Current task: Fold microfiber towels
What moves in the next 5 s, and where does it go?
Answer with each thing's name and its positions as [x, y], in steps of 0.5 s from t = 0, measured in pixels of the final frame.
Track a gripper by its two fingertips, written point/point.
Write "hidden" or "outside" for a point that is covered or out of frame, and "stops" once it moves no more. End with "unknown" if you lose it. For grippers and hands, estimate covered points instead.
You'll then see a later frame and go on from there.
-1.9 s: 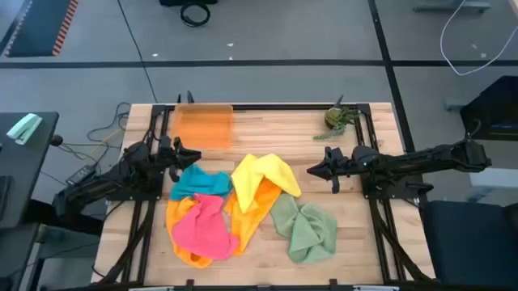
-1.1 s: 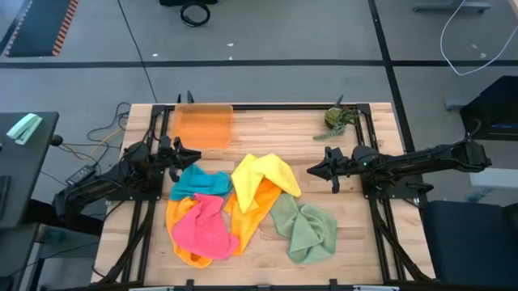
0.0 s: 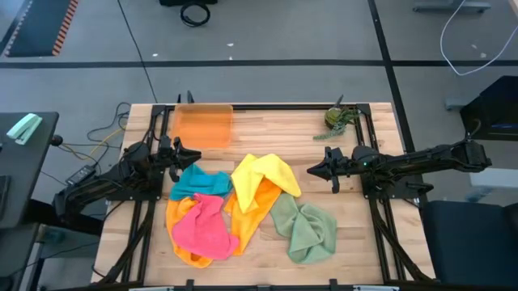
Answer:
yellow towel: [264, 176] [264, 176] [264, 176] [264, 176] [264, 176] [264, 176] [264, 176] [264, 176] [264, 176] [273, 146] [266, 126]
robot's left gripper: [202, 153]/[202, 156] [202, 153]/[201, 156] [201, 149]/[201, 151] [218, 161]/[218, 161] [238, 194]/[238, 194] [247, 209]/[247, 209] [254, 203]/[246, 206] [251, 199]/[243, 202] [249, 197]/[249, 197] [272, 137]/[272, 138] [268, 85]/[268, 85]
robot's right gripper: [306, 171]/[306, 171] [306, 171]/[306, 171] [306, 167]/[306, 166] [297, 159]/[297, 158] [289, 184]/[289, 184] [290, 189]/[290, 189] [293, 190]/[293, 189] [295, 190]/[295, 189] [295, 190]/[295, 189] [297, 176]/[297, 175] [302, 145]/[302, 144]

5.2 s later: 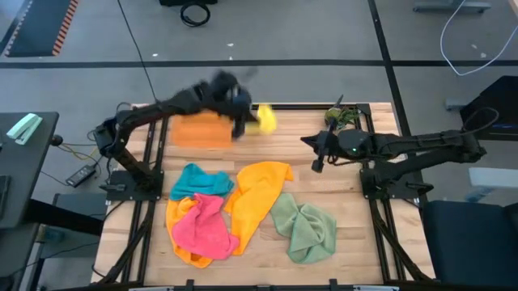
yellow towel: [260, 120] [253, 150] [253, 150] [253, 149] [253, 152] [253, 156] [257, 151] [263, 143] [268, 135] [272, 150] [273, 151]
orange towel: [254, 202] [254, 202] [254, 205] [254, 219] [255, 216] stops
green towel: [306, 230] [306, 230] [307, 232] [311, 240] stops
robot's left gripper: [261, 125]/[261, 125] [252, 173]/[252, 173] [252, 165]/[252, 165] [251, 162]/[251, 162] [251, 170]/[251, 171] [251, 169]/[251, 170] [251, 170]/[251, 170] [253, 168]/[253, 169] [256, 131]/[256, 131] [245, 181]/[240, 189] [270, 185]/[265, 193]
robot's right gripper: [300, 140]/[300, 139] [283, 161]/[284, 160] [273, 178]/[273, 178] [274, 194]/[274, 194] [268, 155]/[270, 153] [267, 153]/[275, 147] [265, 155]/[273, 151] [279, 145]/[279, 145] [308, 113]/[308, 113] [310, 162]/[310, 162] [309, 158]/[309, 158]

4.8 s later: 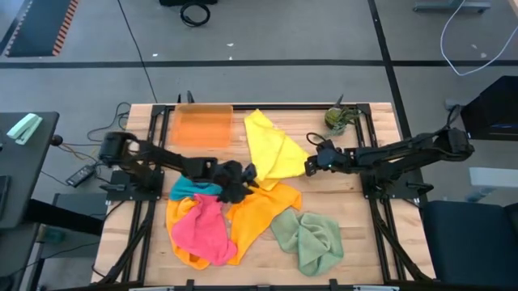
yellow towel: [273, 151] [273, 151] [273, 151] [273, 151] [273, 151] [273, 151] [274, 150] [285, 133] [279, 122] [276, 160] [277, 161]
robot's left gripper: [260, 186]/[253, 192] [268, 184]/[263, 191] [269, 183]/[265, 189] [267, 180]/[264, 185] [266, 182]/[263, 187] [267, 183]/[264, 188] [267, 185]/[267, 185] [268, 133]/[268, 133] [249, 131]/[249, 131] [248, 187]/[248, 187] [249, 184]/[249, 185]
robot's right gripper: [309, 159]/[309, 159] [309, 159]/[309, 159] [309, 159]/[309, 159] [310, 159]/[310, 159] [310, 159]/[310, 159] [310, 159]/[310, 159] [310, 158]/[310, 158] [315, 107]/[315, 107] [312, 124]/[312, 124] [307, 180]/[309, 179] [311, 189]/[310, 178]

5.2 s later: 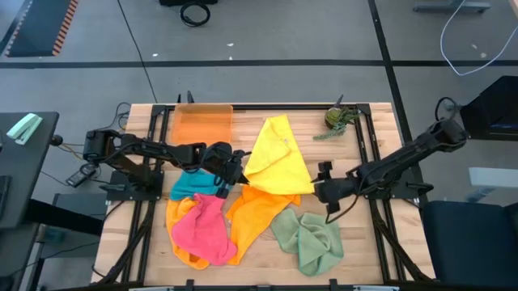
yellow towel: [278, 161] [278, 162] [278, 162] [280, 165] [283, 143] [271, 154] [272, 165] [274, 174] stops
robot's left gripper: [249, 183]/[249, 184] [250, 183]/[250, 183] [250, 182]/[250, 183] [253, 143]/[253, 143] [250, 134]/[250, 135] [248, 140]/[248, 141] [247, 183]/[246, 184] [246, 189]/[244, 194] [251, 191]/[246, 201] [247, 191]/[241, 198] [244, 187]/[239, 192]
robot's right gripper: [313, 193]/[311, 183] [314, 195]/[314, 185] [310, 189]/[310, 188] [319, 133]/[319, 133] [313, 137]/[313, 136] [318, 135]/[318, 135] [312, 175]/[312, 175] [304, 188]/[304, 188] stops

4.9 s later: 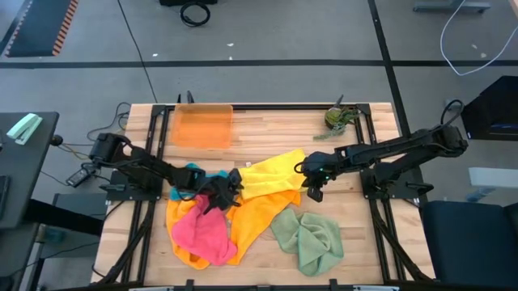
yellow towel: [274, 174] [274, 174] [274, 174] [274, 174] [277, 172] [278, 114] [274, 142] [272, 158] [270, 154] [267, 151] [268, 150]
robot's left gripper: [244, 187]/[239, 192] [248, 187]/[243, 192] [249, 191]/[245, 195] [250, 192]/[248, 195] [255, 172]/[255, 172] [241, 92]/[241, 92] [254, 150]/[254, 151] [248, 182]/[248, 183] [242, 141]/[242, 141] [237, 130]/[238, 133] [244, 150]/[246, 156]
robot's right gripper: [303, 186]/[303, 186] [303, 186]/[303, 186] [303, 186]/[303, 186] [303, 186]/[303, 186] [308, 174]/[308, 174] [320, 76]/[320, 76] [322, 145]/[322, 145] [310, 182]/[310, 182] [306, 140]/[306, 140] [302, 134]/[302, 133] [298, 139]/[303, 135]

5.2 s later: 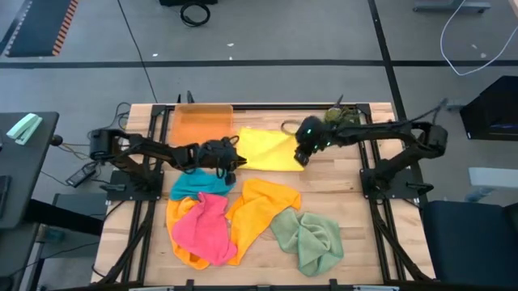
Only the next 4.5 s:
yellow towel: [268, 150] [271, 154] [278, 166] [279, 165] [279, 164] [280, 167] [281, 173] stops
orange towel: [257, 213] [257, 213] [257, 213] [257, 213] [257, 213] [248, 213] [231, 213] [231, 213] [231, 213] [224, 209]
green towel: [311, 240] [311, 240] [311, 240] [311, 240] [311, 240] [310, 240] [309, 240] [309, 240] [309, 242] [256, 223]
teal towel: [200, 184] [200, 184] [200, 184] [200, 184] [200, 184] [197, 182] [191, 180] stops
robot's left gripper: [247, 160]/[248, 162] [254, 163]/[255, 163] [258, 164]/[258, 164] [254, 172]/[254, 173] [275, 189]/[275, 189] [275, 210]/[275, 210] [229, 199]/[229, 199] [298, 220]/[298, 221] [291, 241]/[291, 241] [235, 215]/[235, 215]
robot's right gripper: [295, 153]/[296, 151] [299, 173]/[300, 173] [296, 168]/[296, 168] [279, 151]/[279, 151] [280, 156]/[280, 156] [287, 163]/[287, 163] [286, 169]/[286, 169] [296, 156]/[296, 156] [306, 151]/[306, 151] [301, 166]/[301, 166]

